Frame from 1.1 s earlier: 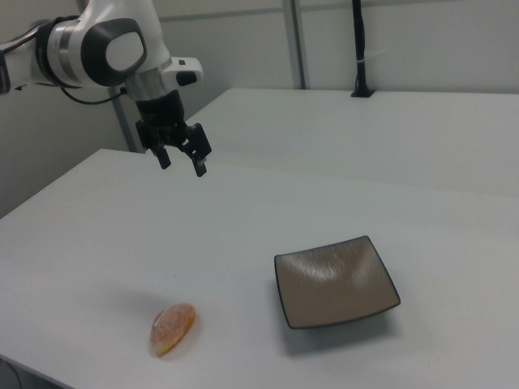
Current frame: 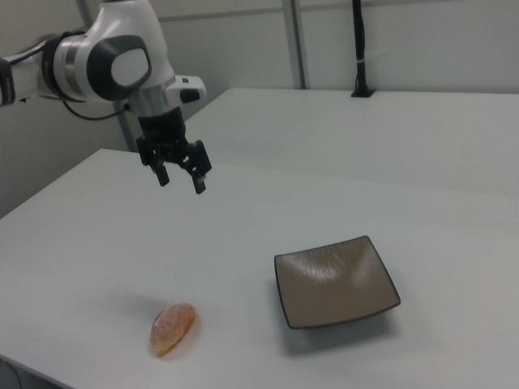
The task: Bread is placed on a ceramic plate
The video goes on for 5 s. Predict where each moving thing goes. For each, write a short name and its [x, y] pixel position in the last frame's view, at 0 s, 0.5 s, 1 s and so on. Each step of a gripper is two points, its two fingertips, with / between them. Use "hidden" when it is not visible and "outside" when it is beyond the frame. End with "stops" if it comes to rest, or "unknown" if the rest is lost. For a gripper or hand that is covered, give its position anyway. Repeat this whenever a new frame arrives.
oval bread roll: [173, 328] [173, 328] [173, 328] [173, 328] [173, 328] [189, 316] [230, 285] [271, 254] [295, 259] [315, 272] [333, 283]
gripper: [201, 192]/[168, 185] [192, 243]/[160, 234] [188, 292]/[155, 281] [184, 313]/[151, 303] [184, 328]/[157, 319] [181, 318]/[168, 314] [208, 265]/[196, 261] [267, 252]/[255, 246] [327, 262]/[314, 256] [343, 273]/[310, 257] [349, 260]/[315, 244]

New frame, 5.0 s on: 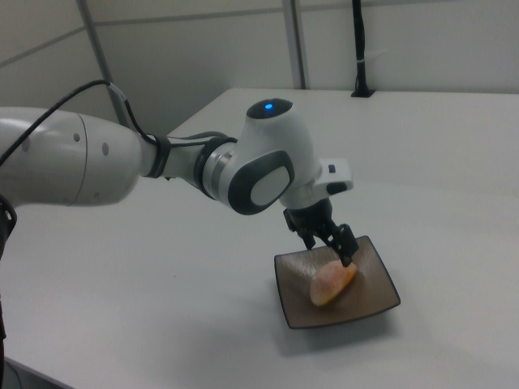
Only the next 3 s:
gripper: [348, 263]/[314, 248] [327, 222]/[294, 206] [252, 196]/[220, 184] [221, 187]/[189, 179] [227, 188]/[195, 181] [230, 189]/[199, 182] [235, 186]/[205, 177]

